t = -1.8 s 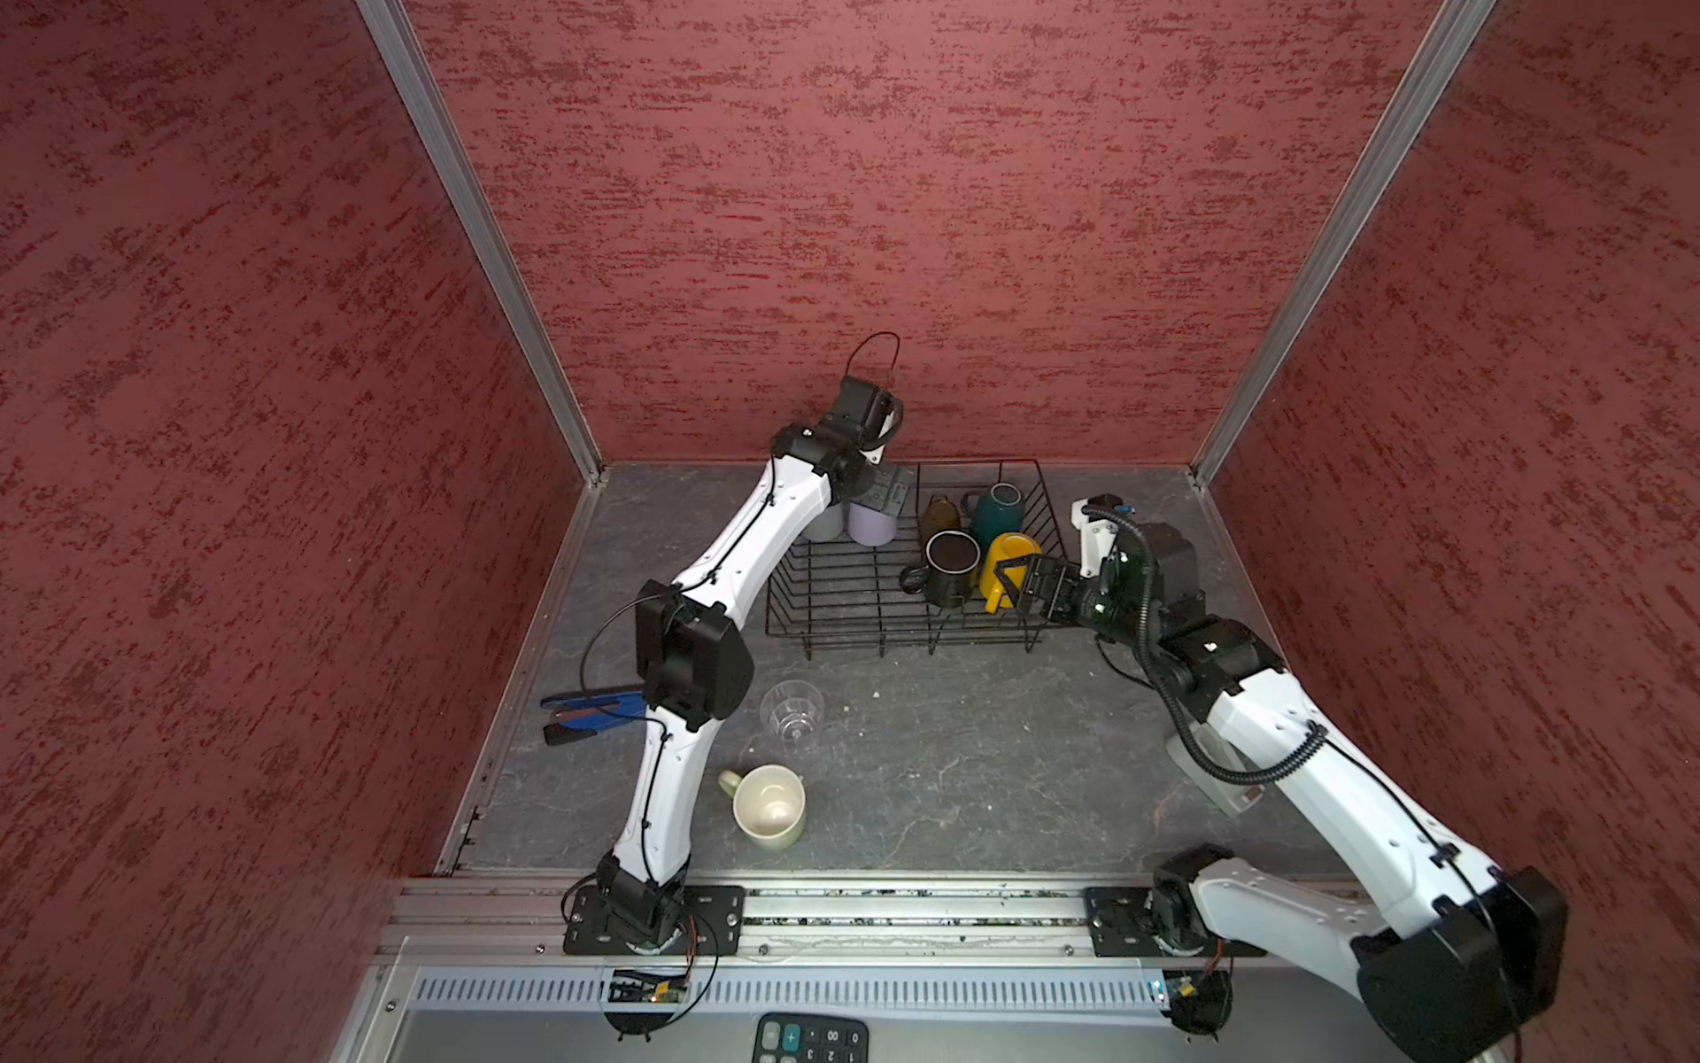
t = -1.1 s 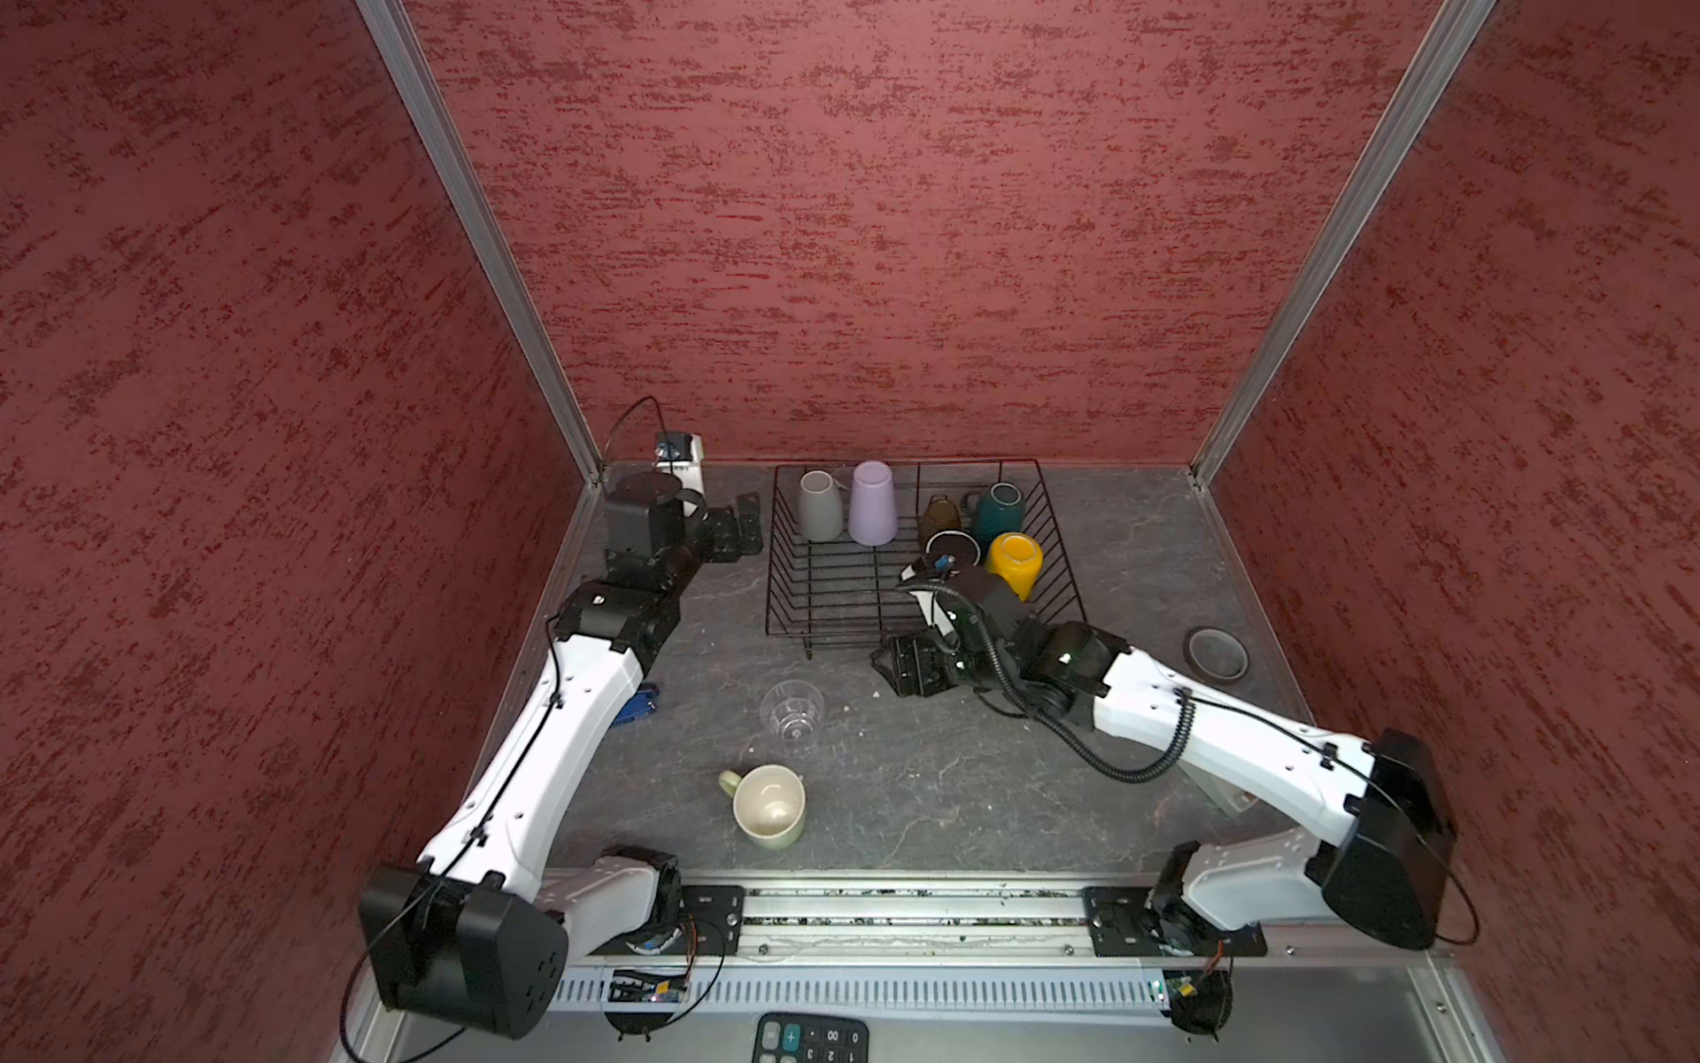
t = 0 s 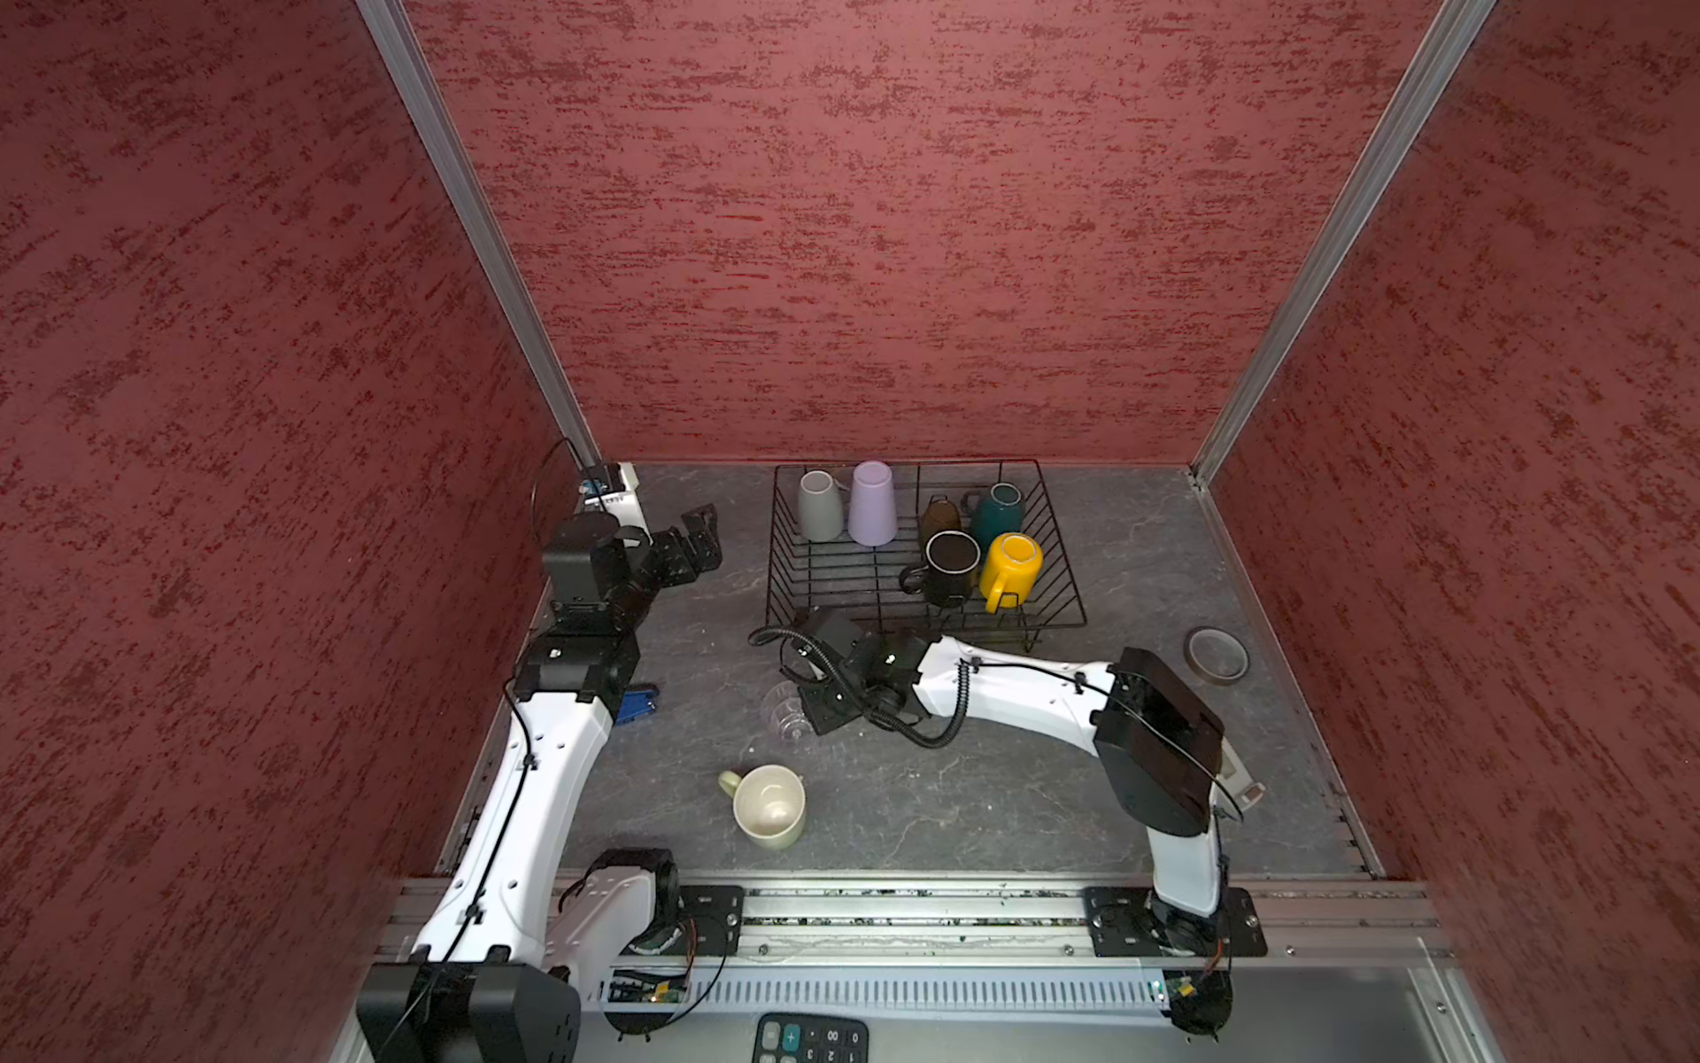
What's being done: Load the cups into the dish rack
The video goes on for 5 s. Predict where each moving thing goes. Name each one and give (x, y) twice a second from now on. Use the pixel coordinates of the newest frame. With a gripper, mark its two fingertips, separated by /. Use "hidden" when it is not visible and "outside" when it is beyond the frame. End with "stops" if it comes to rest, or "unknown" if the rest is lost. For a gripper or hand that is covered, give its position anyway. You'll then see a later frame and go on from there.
clear plastic cup: (792, 712) (816, 717) (856, 694) (919, 630) (916, 555) (881, 578) (846, 600) (828, 609) (825, 604) (823, 597) (811, 553)
robot's left gripper: (644, 525)/(711, 510) (642, 530)/(709, 514) (631, 528)/(700, 511) (658, 520)/(724, 515) (790, 541)/(823, 594) (816, 554)/(836, 618) (831, 565)/(842, 632) (840, 581)/(844, 640) (841, 570)/(846, 625) (832, 568)/(841, 623) (815, 528)/(839, 573)
robot's right gripper: (806, 710)/(826, 701) (821, 705)/(825, 703) (887, 725)/(891, 724) (948, 624)/(952, 624) (938, 555)/(939, 555) (894, 576)/(894, 576) (857, 597)/(857, 597) (838, 606)/(838, 606) (837, 596)/(836, 596) (834, 598)/(833, 597) (906, 546)/(933, 549)

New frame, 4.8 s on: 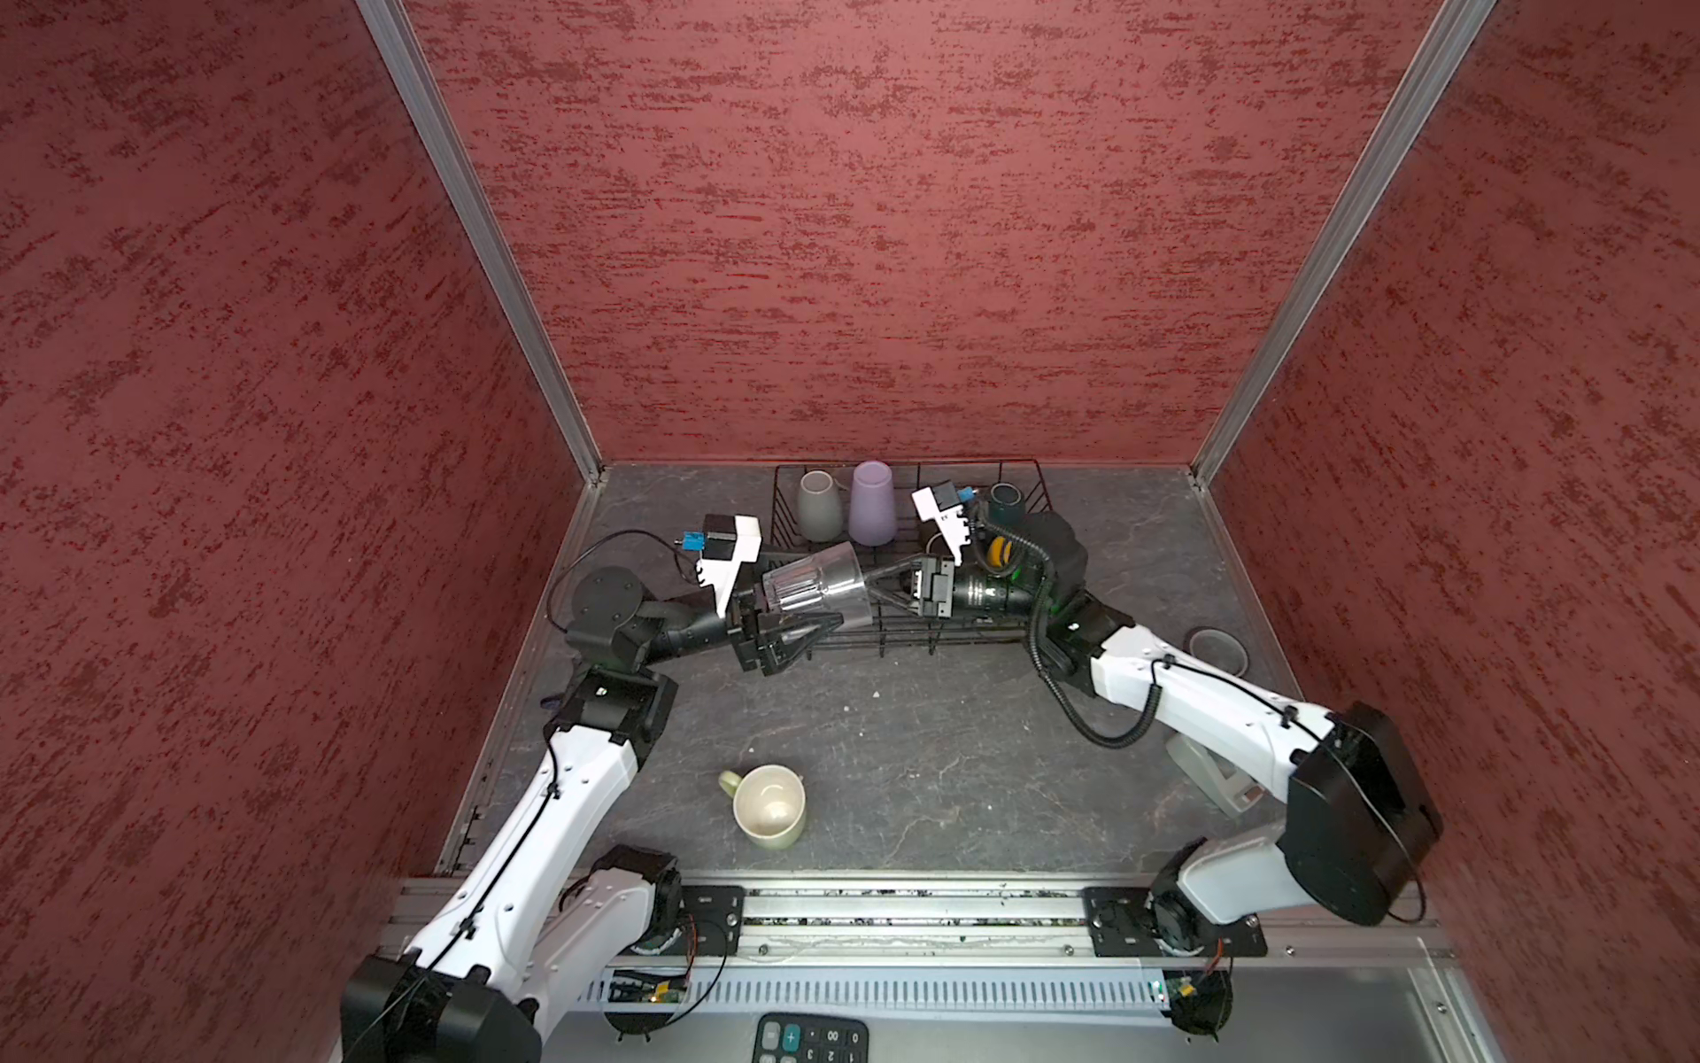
clear plastic cup: (815, 587) (805, 502) (821, 502) hidden hidden hidden hidden hidden hidden (821, 547) (821, 547)
robot's left gripper: (825, 560)/(839, 614) (794, 491)/(835, 511) (800, 508)/(849, 515) (804, 519)/(853, 526) (803, 528)/(850, 534) (799, 546)/(843, 554) (798, 548)/(842, 555) (800, 547)/(854, 557) (797, 536)/(853, 544) (771, 478)/(835, 484) (665, 501)/(735, 494)
robot's right gripper: (860, 575)/(866, 575) (962, 541)/(1011, 544) (989, 552)/(1048, 556) (996, 556)/(1054, 560) (994, 570)/(1053, 574) (994, 570)/(1052, 576) (993, 571)/(1051, 577) (992, 573)/(1050, 579) (991, 557)/(1050, 560) (931, 586)/(990, 578) (857, 707)/(905, 689)

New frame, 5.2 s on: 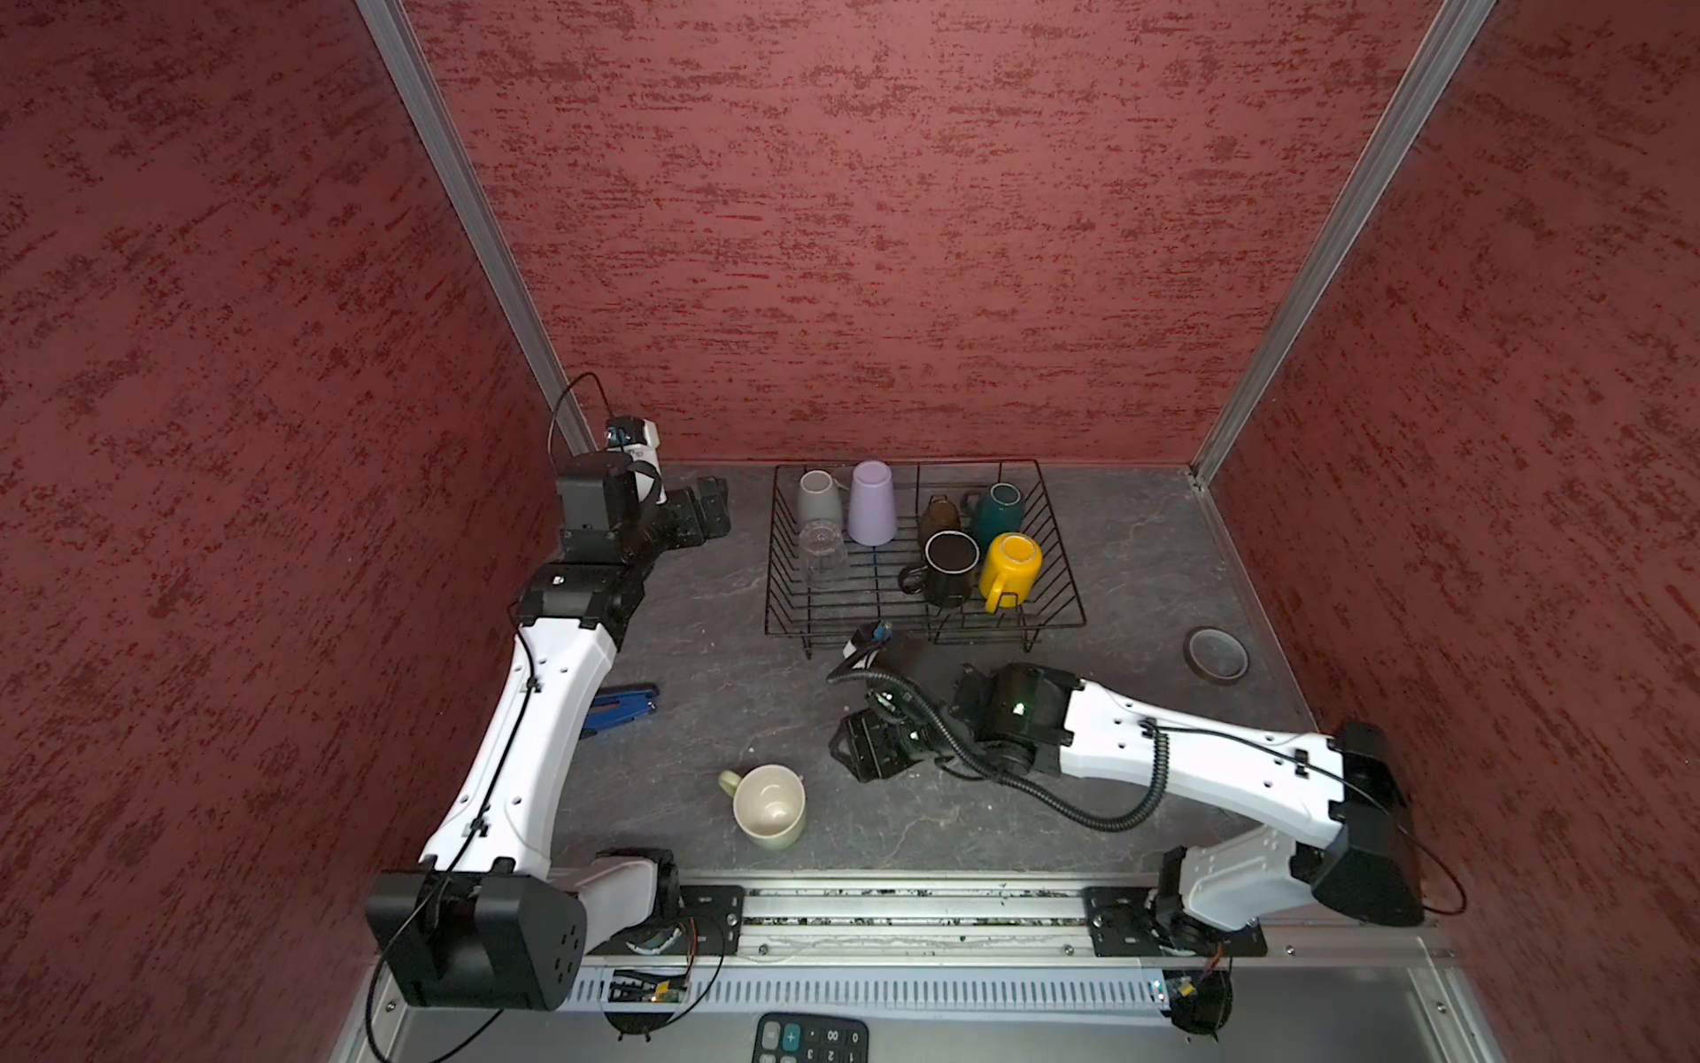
pale green mug: (768, 805) (768, 805) (766, 801) (789, 762) (850, 675) (894, 593) (912, 561) (902, 570) (892, 581) (890, 589) (890, 595)
robot's left gripper: (654, 496)/(723, 485) (627, 497)/(692, 476) (625, 499)/(687, 475) (620, 501)/(680, 476) (648, 494)/(700, 474) (771, 495)/(799, 515) (851, 553)/(862, 597) (864, 557)/(871, 608) (883, 564)/(881, 615) (897, 569)/(891, 614) (909, 585)/(900, 633)
robot's right gripper: (833, 750)/(874, 733) (784, 791)/(819, 776) (785, 793)/(805, 784) (795, 778)/(799, 775) (879, 679)/(883, 678) (942, 586)/(944, 587) (938, 569)/(940, 570) (933, 569)/(934, 569) (911, 584)/(911, 584) (910, 588)/(910, 588) (904, 596)/(903, 595)

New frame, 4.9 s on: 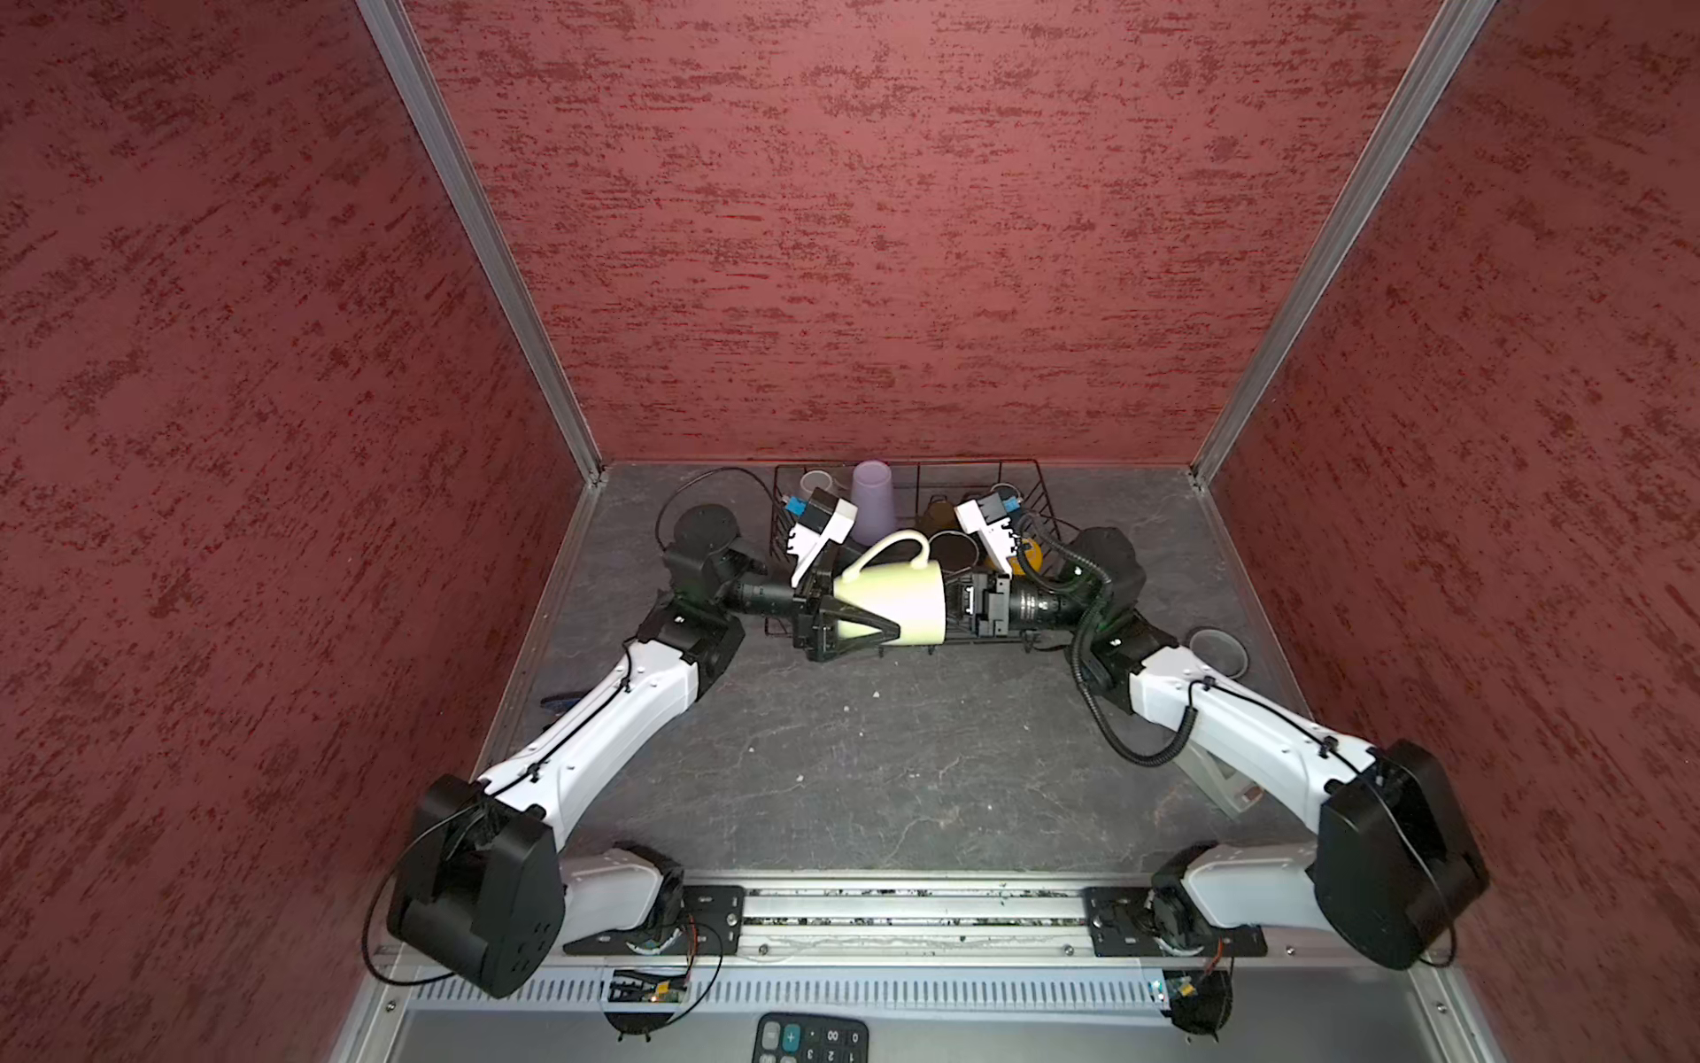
robot's left gripper: (908, 584)/(899, 634) (909, 579)/(901, 626) (882, 568)/(887, 608) (869, 561)/(887, 585) (879, 572)/(888, 596) (884, 577)/(891, 600) (890, 583)/(896, 607) (891, 580)/(895, 609) (882, 583)/(889, 623) (879, 572)/(887, 625) (880, 568)/(887, 617)
robot's right gripper: (903, 596)/(903, 595) (904, 592)/(904, 591) (924, 559)/(928, 559) (978, 543)/(1007, 552) (941, 559)/(956, 563) (919, 585)/(929, 591) (894, 602)/(899, 605) (893, 598)/(893, 600) (882, 600)/(882, 601) stops

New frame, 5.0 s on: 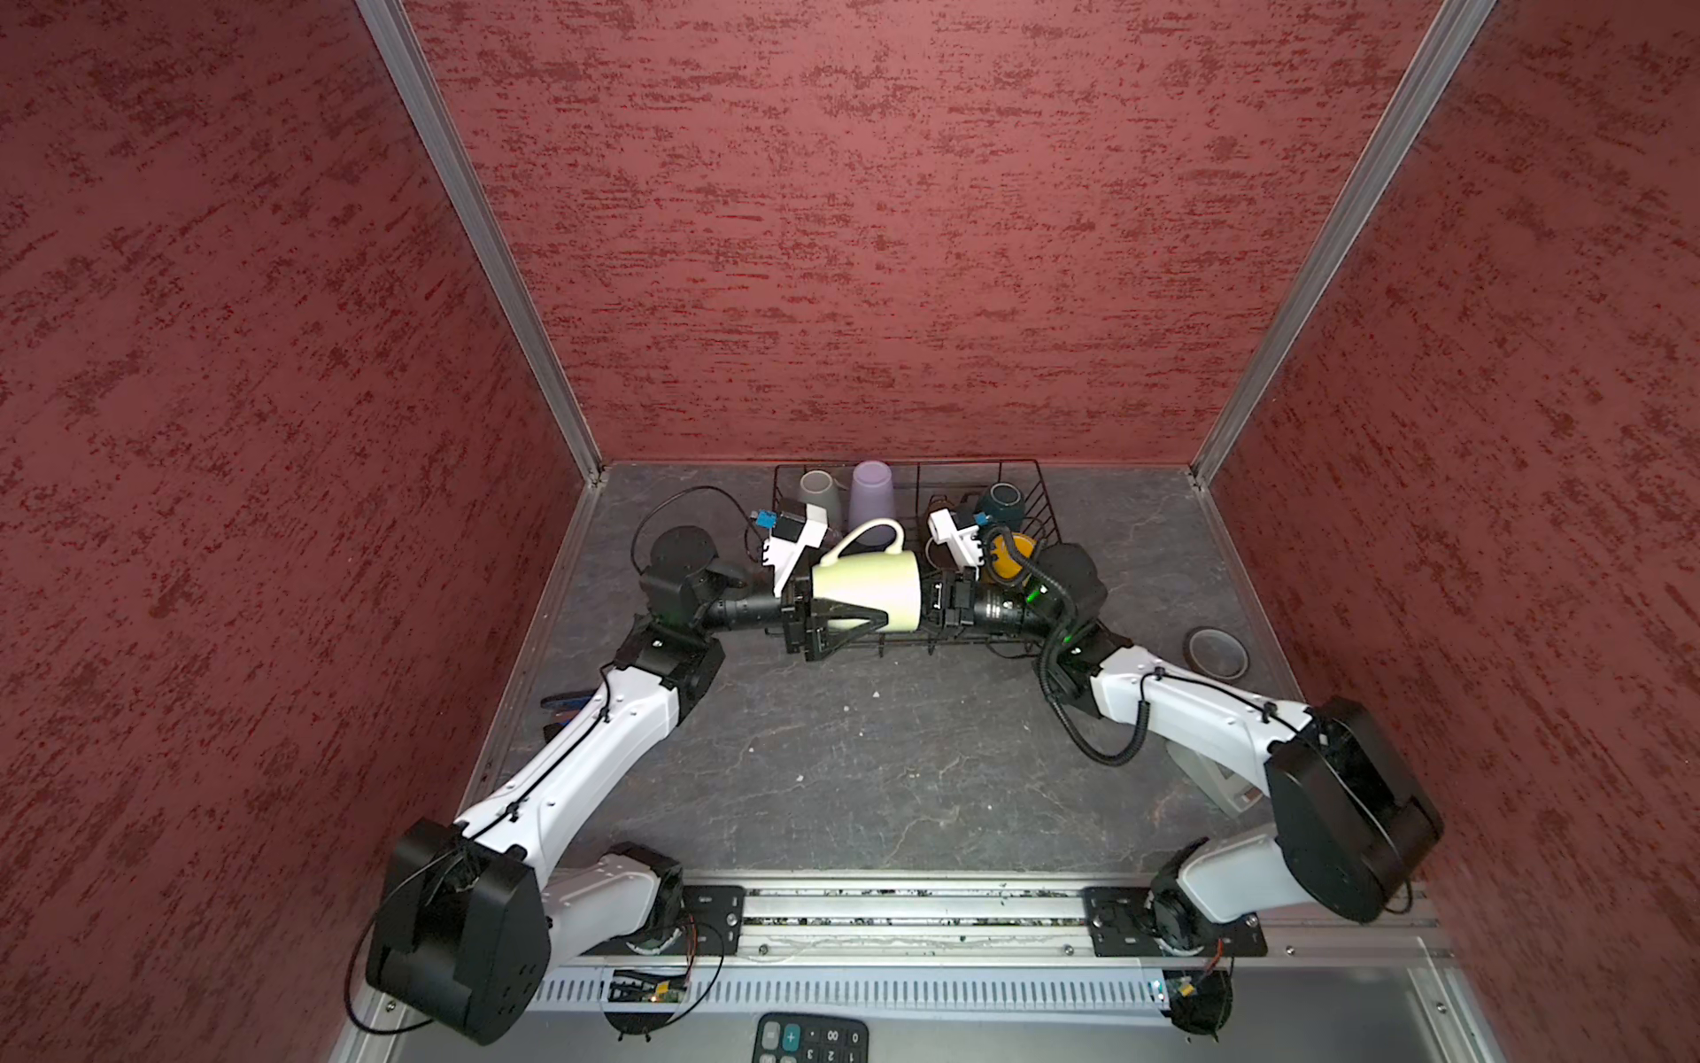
pale green mug: (866, 585) (861, 581) (853, 554) (855, 521) (861, 541) (861, 562) (861, 572) stops
robot's left gripper: (880, 568)/(887, 617) (875, 568)/(884, 613) (853, 537)/(871, 575) (839, 521)/(880, 537) (834, 541)/(883, 553) (835, 555)/(881, 572) (839, 555)/(884, 576) (844, 573)/(887, 595) (844, 574)/(887, 596) (841, 569)/(892, 595) (833, 542)/(891, 568)
robot's right gripper: (874, 596)/(873, 598) (861, 598)/(861, 603) (900, 576)/(906, 586) (999, 548)/(1048, 556) (1017, 549)/(1070, 558) (1019, 555)/(1072, 566) (1020, 557)/(1072, 568) (1019, 560)/(1071, 572) (1019, 563)/(1071, 575) (1021, 567)/(1072, 580) (1036, 558)/(1091, 568)

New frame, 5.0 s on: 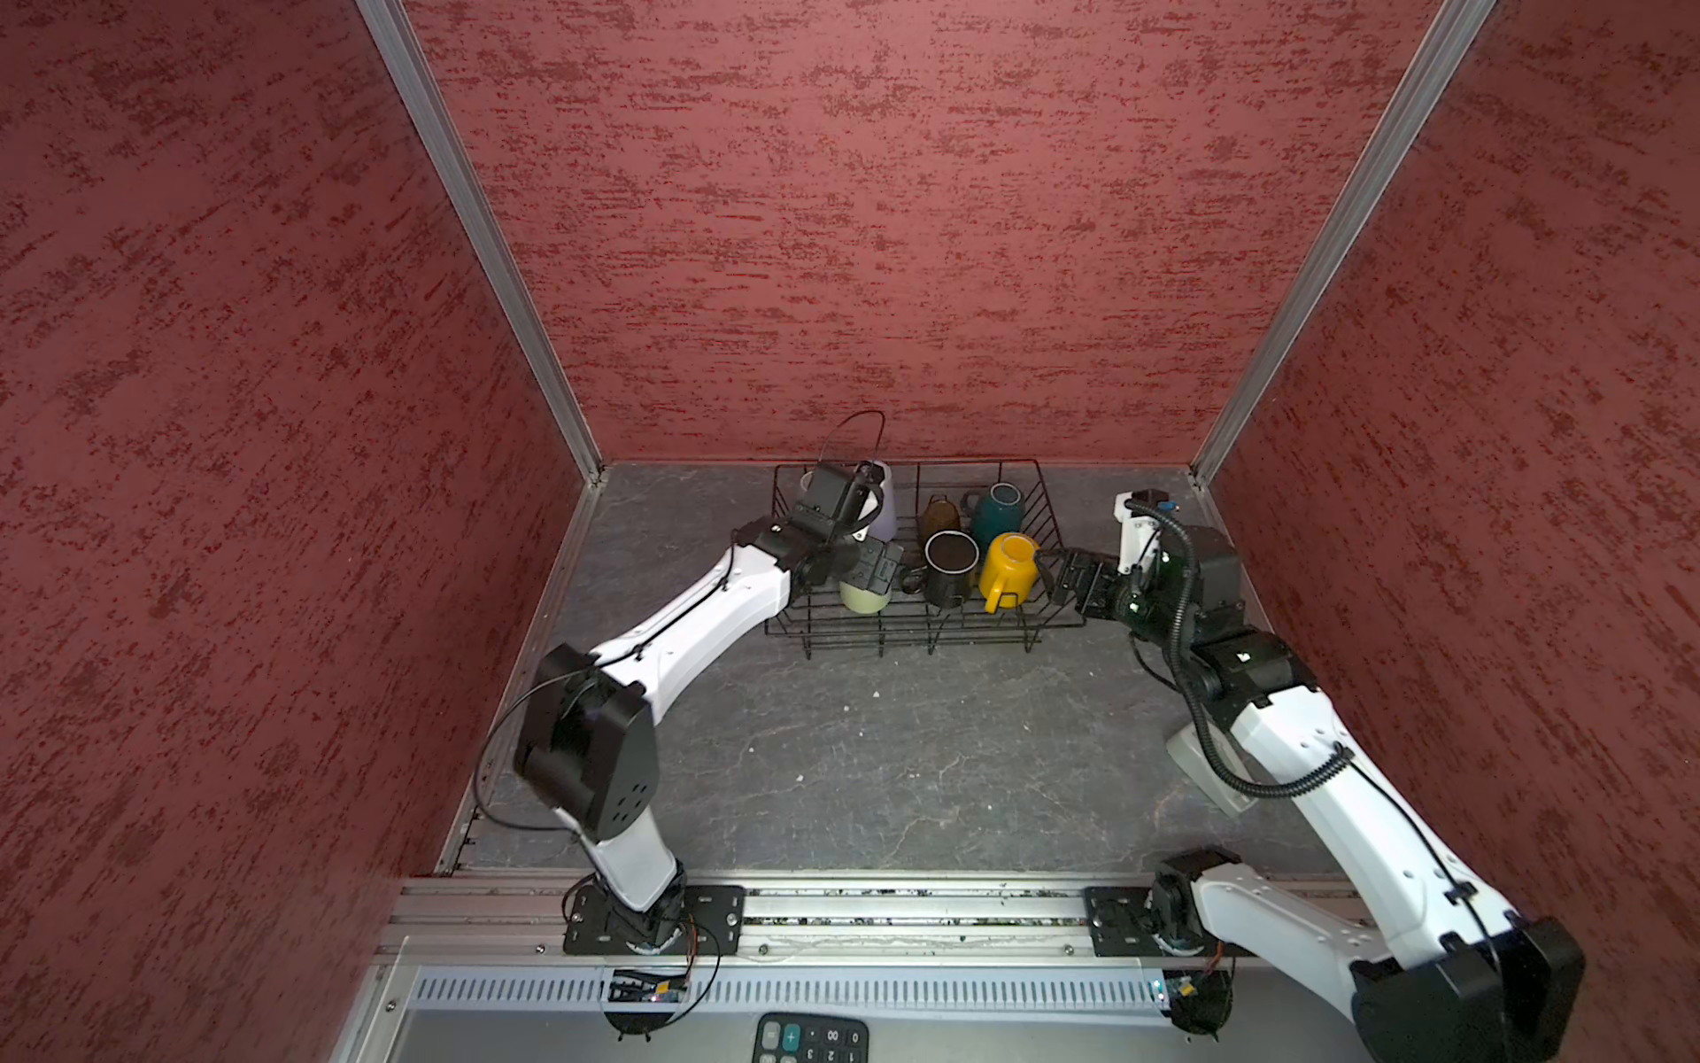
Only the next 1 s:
robot's left gripper: (831, 536)/(890, 561) (683, 552)/(753, 552) (652, 629)/(718, 620)
robot's right gripper: (1039, 555)/(1096, 565) (1113, 598)/(1178, 617) (1114, 600)/(1178, 613)

